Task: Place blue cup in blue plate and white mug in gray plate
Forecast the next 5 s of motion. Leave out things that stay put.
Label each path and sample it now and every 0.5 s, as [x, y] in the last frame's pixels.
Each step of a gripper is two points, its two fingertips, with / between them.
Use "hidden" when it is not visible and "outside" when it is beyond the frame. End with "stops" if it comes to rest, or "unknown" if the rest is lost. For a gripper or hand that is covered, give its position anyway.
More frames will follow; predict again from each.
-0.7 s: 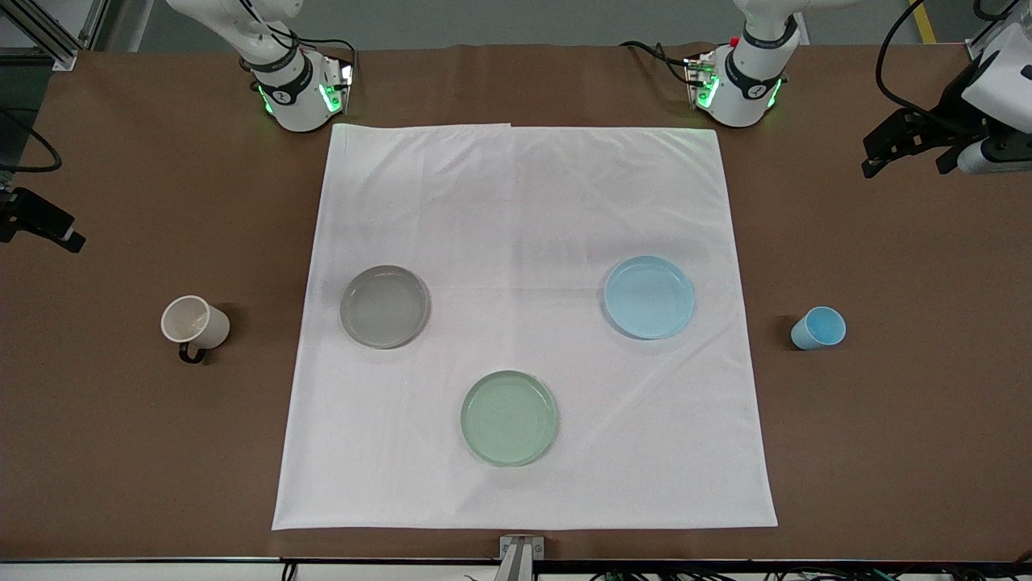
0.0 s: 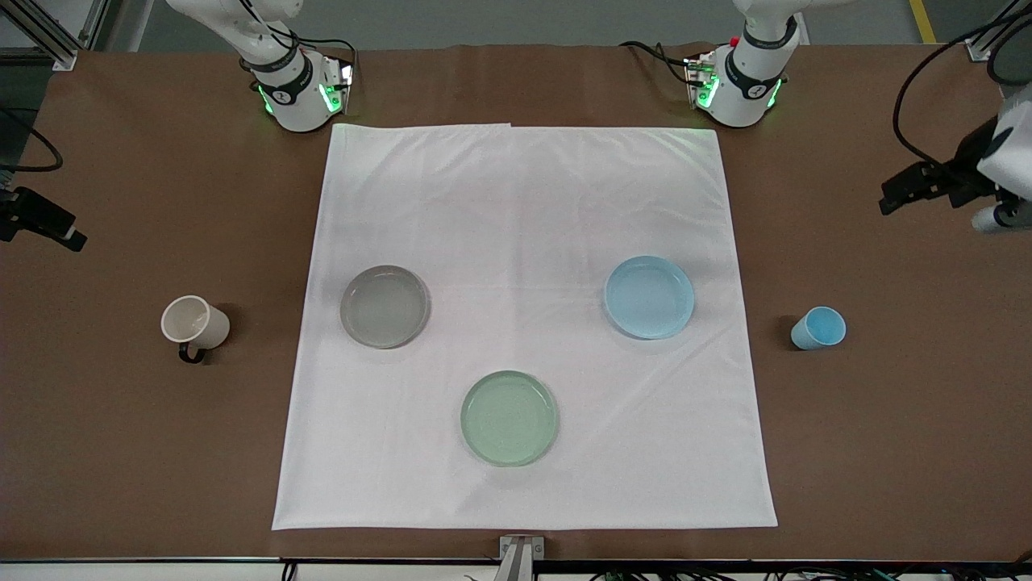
blue cup: [818, 328] [818, 328] [818, 328] [809, 325] [760, 311] [710, 297] [666, 287] [662, 295] stops
white mug with black handle: [195, 324] [195, 324] [195, 324] [195, 324] [195, 324] [195, 324] [195, 324] [195, 324] [195, 324] [198, 315] [276, 273]
robot's left gripper: [885, 210]/[949, 203] [863, 292]/[916, 290] [837, 318]/[879, 319] [826, 324]/[845, 325] [807, 321]/[808, 321] [734, 294]/[736, 294] [679, 288]/[681, 288] [668, 294]/[682, 289] [686, 316]/[730, 301] [774, 325]/[829, 317] [876, 286]/[944, 281]
robot's right gripper: [17, 236]/[80, 245] [19, 237]/[82, 245] [66, 264]/[126, 271] [106, 327]/[161, 329] [138, 350]/[186, 348] [145, 359]/[191, 358] [162, 359]/[196, 358] [177, 355]/[195, 354] [182, 355]/[192, 355] [186, 350]/[196, 348] [292, 308]/[302, 303]

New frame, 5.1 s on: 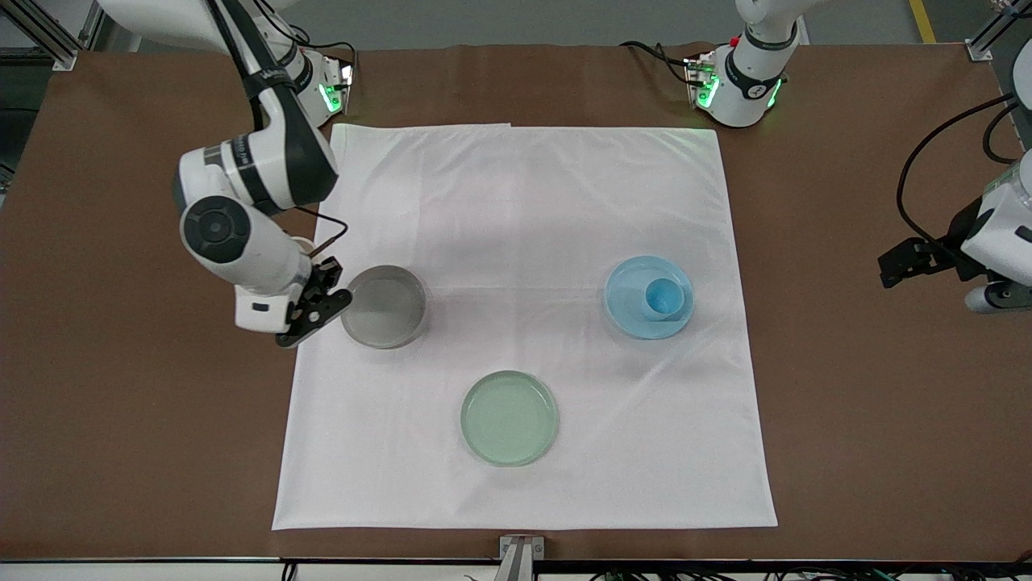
white mug with black handle: [297, 263] [320, 288] [347, 304] [368, 307] stops
robot's left gripper: [888, 281]/[957, 275] [911, 218]/[984, 209] [899, 194]/[970, 186] [892, 192]/[963, 186] [888, 192]/[959, 186] [888, 192]/[958, 186] [887, 192]/[958, 186] [886, 192]/[957, 187] [881, 196]/[951, 190] [879, 193]/[949, 188] [880, 185]/[951, 180]
robot's right gripper: [317, 301]/[326, 295] [342, 312]/[347, 302] [386, 310]/[388, 301] [402, 313]/[403, 304] [405, 315]/[405, 306] [397, 325]/[402, 288] [362, 302]/[370, 254] [210, 304]/[242, 254] [124, 306]/[181, 271] [132, 276]/[190, 271] [100, 241]/[160, 244]

